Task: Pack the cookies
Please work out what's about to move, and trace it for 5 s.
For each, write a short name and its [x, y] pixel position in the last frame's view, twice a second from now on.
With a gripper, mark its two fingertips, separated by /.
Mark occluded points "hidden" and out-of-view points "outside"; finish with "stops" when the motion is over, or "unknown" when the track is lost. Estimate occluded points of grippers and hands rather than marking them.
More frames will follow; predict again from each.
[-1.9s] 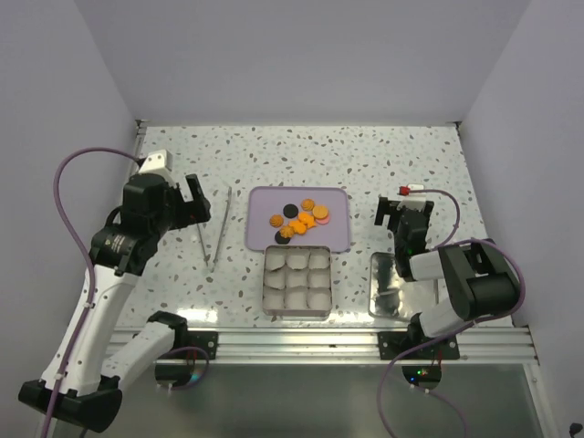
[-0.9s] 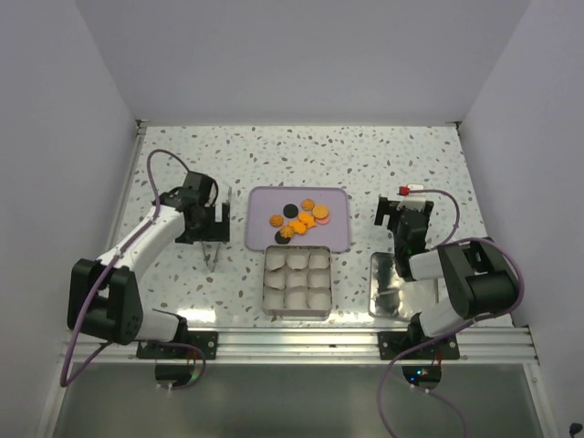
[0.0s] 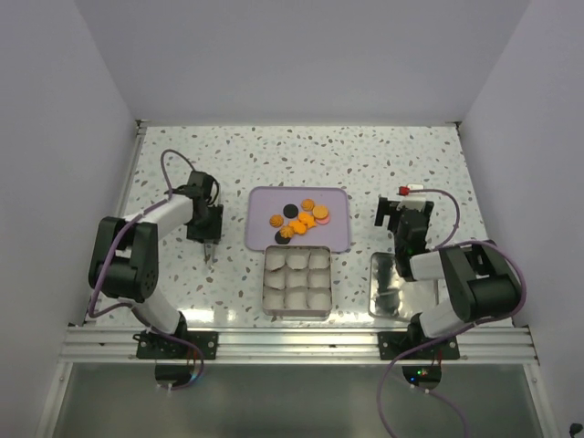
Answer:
metal tongs: [207, 222] [204, 211] [209, 213] [244, 204] [267, 220] [273, 220] [272, 220] [275, 219] [275, 220] [273, 222] [274, 212]
black round cookie: [290, 211] [290, 211] [290, 211] [290, 211] [290, 211] [290, 211] [289, 208] [289, 208] [287, 207] [285, 204] [288, 197]
robot's left gripper: [203, 241]/[217, 242] [197, 226]/[212, 226] [201, 225]/[216, 224] [228, 215]/[244, 215] [252, 228]/[268, 230] [257, 226]/[273, 228] [257, 227]/[273, 230] [261, 221]/[277, 224] [261, 227]/[277, 230] [262, 230]/[274, 232] [264, 214]/[276, 216]
robot's right gripper: [383, 205]/[414, 207] [399, 155]/[437, 159] [411, 173]/[447, 180] [374, 207]/[402, 215] [374, 215]/[403, 225] [378, 216]/[409, 225] [382, 222]/[413, 230] [384, 227]/[416, 235] [380, 230]/[413, 235] stops

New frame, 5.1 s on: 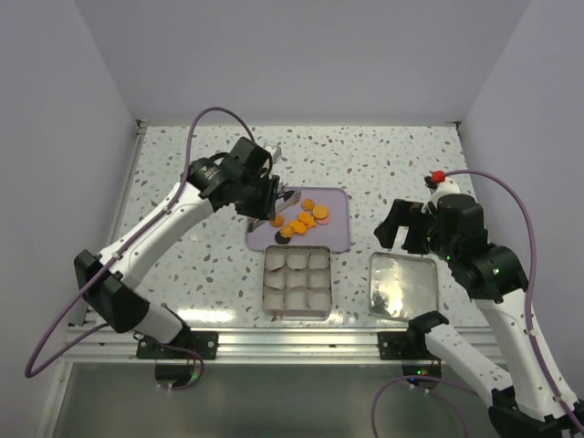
metal tongs: [274, 209] [278, 262] [277, 266] [278, 263] [275, 250] [270, 234] [269, 227] [271, 228] [268, 235] [266, 237] [266, 229]
black round cookie: [288, 195] [300, 249] [297, 254] [296, 258] stops
robot's left gripper: [263, 216]/[275, 219] [264, 268]/[275, 274] [262, 271]/[273, 275] [262, 269]/[277, 274] [264, 257]/[280, 262] [248, 235]/[265, 238] [254, 234]/[272, 237] [256, 233]/[274, 236] [254, 242]/[269, 245] [255, 249]/[266, 251] [260, 233]/[270, 234]

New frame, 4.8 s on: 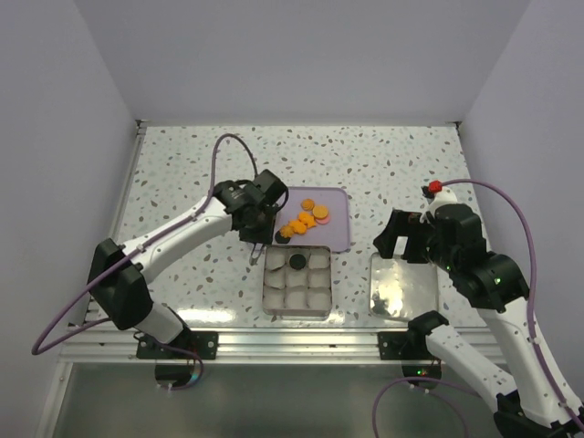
metal tongs: [265, 235] [272, 225] [289, 252] [294, 268] [294, 275] [295, 269] [289, 269] [280, 274] [274, 279] [283, 277] [284, 267]
orange dotted round cookie: hidden [285, 200] [307, 222] [310, 243] [310, 259] [311, 264] [311, 265] [311, 265] [312, 264] [318, 263] [321, 261]
robot's left gripper: [257, 242]/[267, 243] [263, 230]/[274, 231] [277, 262]/[287, 266] [281, 281]/[290, 285] [279, 283]/[292, 288] [280, 279]/[294, 285] [274, 279]/[287, 284] [270, 286]/[282, 290] [262, 290]/[269, 292] [266, 296]/[273, 299] [292, 264]/[300, 267]

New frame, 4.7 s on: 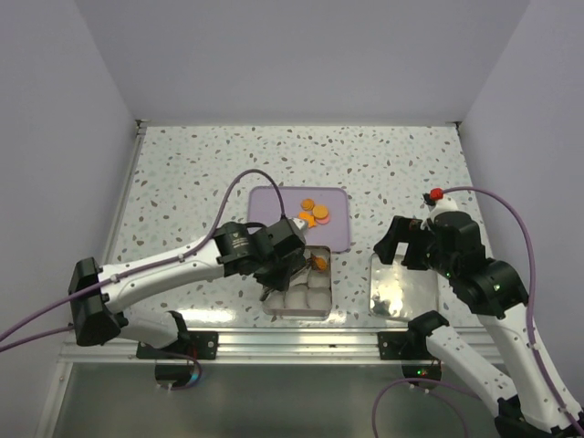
metal tongs: [287, 276] [281, 259] [275, 243] [274, 236] [274, 232] [273, 228] [280, 253] [289, 280] [292, 282] [293, 277] [295, 270]
orange swirl cookie: hidden hidden [287, 232] [286, 229] [286, 224] [289, 216] [303, 242] [315, 271] [317, 276] [318, 279] [318, 281]
robot's left gripper: [280, 284]/[287, 287] [284, 253]/[293, 255] [257, 242]/[276, 245] [259, 245]/[278, 249] [263, 249]/[275, 251] [260, 231]/[272, 233] [273, 265]/[284, 271] [273, 287]/[283, 293] [277, 288]/[287, 293] [278, 285]/[291, 292] [280, 278]/[294, 286]

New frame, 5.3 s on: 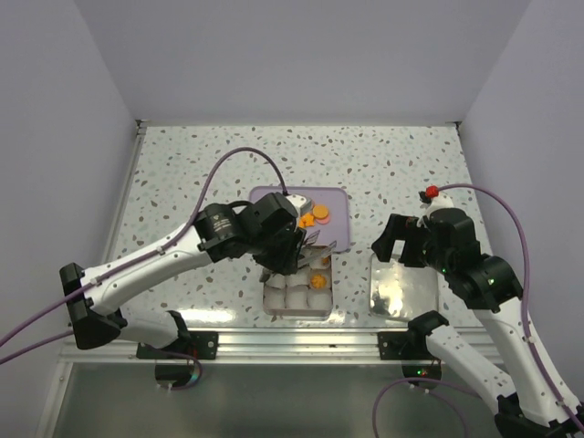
metal tongs: [297, 258] [288, 234] [287, 230] [288, 232] [284, 229] [269, 225] [257, 252] [261, 258] [282, 244] [294, 230] [292, 224]
square tin with paper cups: [297, 281] [297, 281] [297, 281] [297, 281] [297, 281] [297, 281] [297, 281] [297, 281] [302, 278] [308, 274] [309, 272]
orange dotted round cookie: [325, 256] [325, 256] [325, 256] [325, 256] [325, 256] [325, 256] [325, 256] [325, 256] [327, 253] [330, 247] [330, 245]
orange swirl cookie: [318, 281] [318, 281] [318, 281] [318, 281] [318, 281] [318, 281] [318, 281] [318, 281] [322, 277] [326, 272] [328, 270]
orange fish-shaped cookie: [297, 224] [297, 224] [297, 224] hidden hidden [282, 217] [284, 236] [310, 225] [314, 221] [313, 216] [311, 213]
orange fish-shaped cookie: [307, 218] [307, 218] [307, 218] [306, 218] [304, 214] [304, 214] [304, 214] [304, 214] [304, 214] hidden [302, 206]
robot's left gripper: [281, 262]/[296, 269] [270, 239]/[286, 244] [273, 239]/[289, 244] [273, 241]/[289, 247] [272, 240]/[283, 244] [257, 232]/[269, 235] [246, 260]/[257, 264] [248, 268]/[259, 273] [267, 251]/[283, 258] [282, 232]/[298, 237] [274, 228]/[292, 232]

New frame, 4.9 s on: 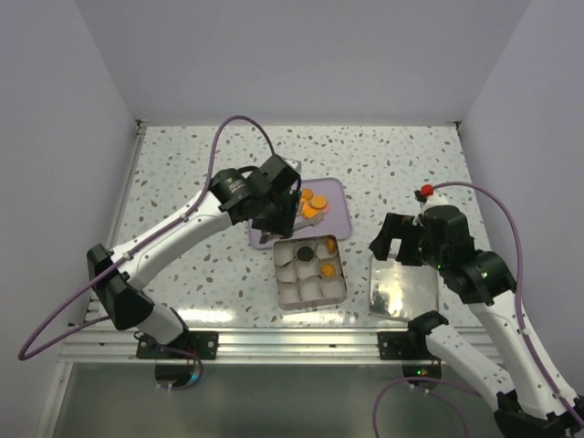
metal tongs: [291, 224] [294, 224] [295, 223] [297, 222] [298, 221] [286, 218] [273, 219] [261, 233] [258, 254] [256, 258] [255, 259]
orange fish-shaped cookie: [310, 213] [312, 214] [314, 213] [316, 210] [317, 208] [300, 209] [291, 208] [290, 219] [289, 241] [283, 244] [282, 244]
robot's left gripper: [275, 229]/[292, 233] [279, 231]/[297, 235] [281, 229]/[298, 232] [287, 230]/[300, 233] [289, 229]/[301, 231] [276, 225]/[286, 227] [264, 220]/[273, 222] [250, 243]/[258, 245] [251, 263]/[259, 267] [243, 265]/[252, 268] [244, 266]/[253, 269]

